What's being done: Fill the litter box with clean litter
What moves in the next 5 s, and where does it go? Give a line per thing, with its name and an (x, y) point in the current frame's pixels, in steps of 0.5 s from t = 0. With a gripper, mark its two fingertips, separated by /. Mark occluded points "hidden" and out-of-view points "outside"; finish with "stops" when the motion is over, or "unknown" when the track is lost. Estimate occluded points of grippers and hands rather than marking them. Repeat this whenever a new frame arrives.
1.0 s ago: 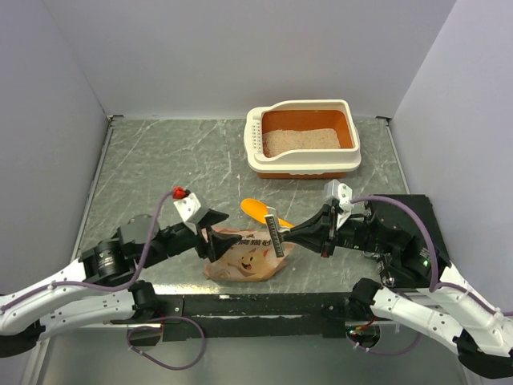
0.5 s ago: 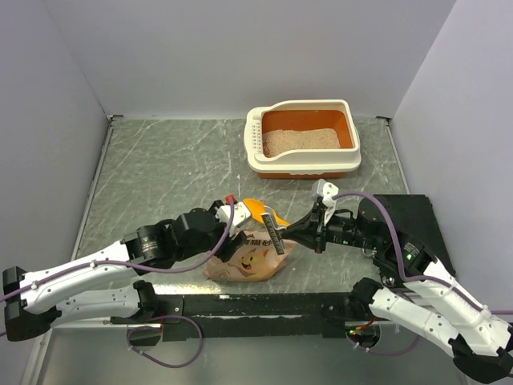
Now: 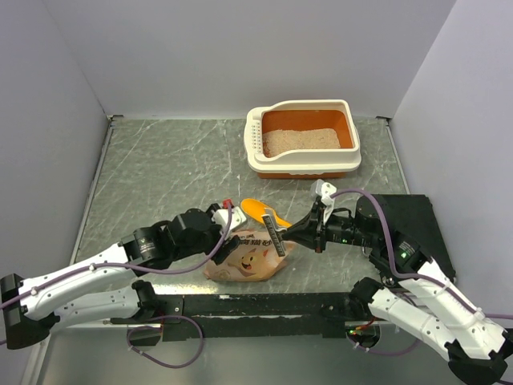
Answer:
peach cat litter bag: (245, 256) (245, 256) (245, 256) (245, 256) (245, 257) (243, 257) (241, 258) (238, 258) stops
long metal bag clip: (275, 235) (271, 230) (265, 221) (260, 224) (258, 233) (259, 237) (265, 237) (263, 242) (256, 244) (253, 240) (260, 238)
robot's left gripper: (224, 227)/(236, 247) (231, 242)/(231, 242) (229, 244)/(229, 244) (228, 245)/(228, 245) (228, 244)/(228, 244) (228, 244)/(228, 244) (226, 244)/(226, 244) (224, 245)/(224, 245) (223, 245)/(223, 245) (223, 244)/(223, 244) (226, 233)/(231, 241)
robot's right gripper: (282, 232)/(282, 232) (278, 226)/(278, 226) (273, 218)/(273, 218) (267, 221)/(267, 221) (264, 228)/(264, 228) (261, 234)/(261, 234) (272, 232)/(272, 232) (268, 239)/(268, 239) (262, 245)/(262, 240) (261, 257)/(260, 229) (261, 215)/(278, 188)

